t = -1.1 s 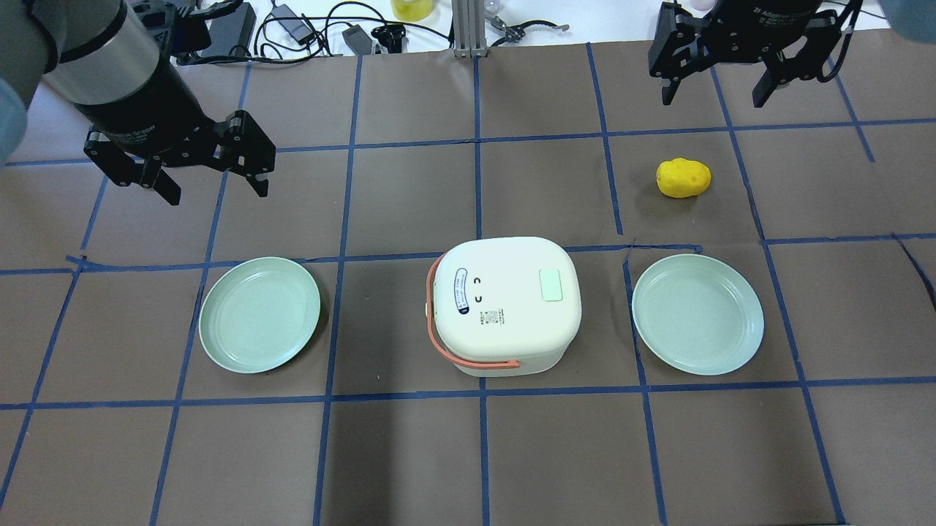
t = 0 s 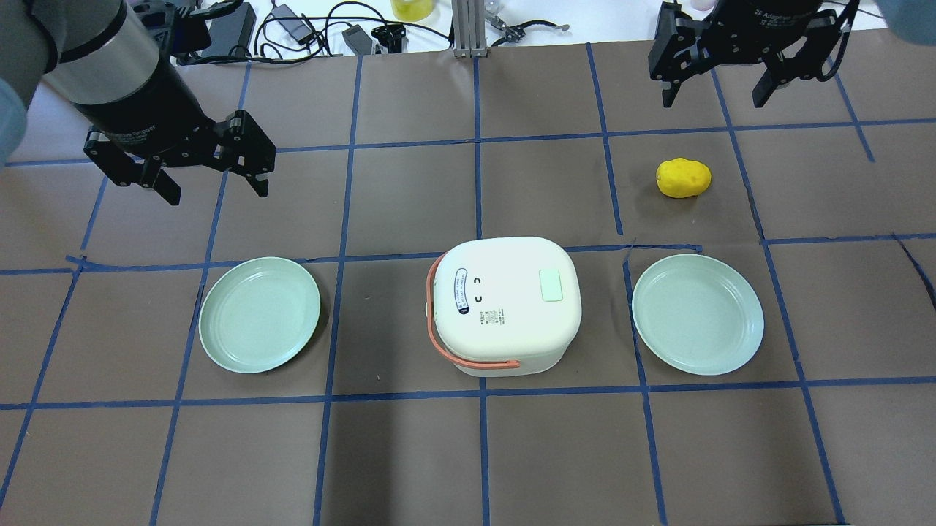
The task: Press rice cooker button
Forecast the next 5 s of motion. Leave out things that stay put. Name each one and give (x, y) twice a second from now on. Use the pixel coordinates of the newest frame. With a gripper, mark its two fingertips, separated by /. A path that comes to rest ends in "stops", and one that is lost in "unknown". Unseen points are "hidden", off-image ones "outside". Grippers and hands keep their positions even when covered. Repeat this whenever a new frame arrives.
white rice cooker lid: (506, 300) (506, 300) (506, 300) (506, 300) (506, 300) (506, 300) (506, 299) (507, 296) (494, 278) (442, 269) (439, 269)
robot's right gripper: (669, 100)/(752, 101) (667, 103)/(750, 104) (649, 140)/(694, 142) (606, 217)/(606, 217) (571, 263)/(571, 263) (559, 277)/(559, 277) (556, 286)/(556, 286) (548, 263)/(576, 263) (584, 167)/(658, 170) (663, 110)/(742, 113) (683, 97)/(766, 96)

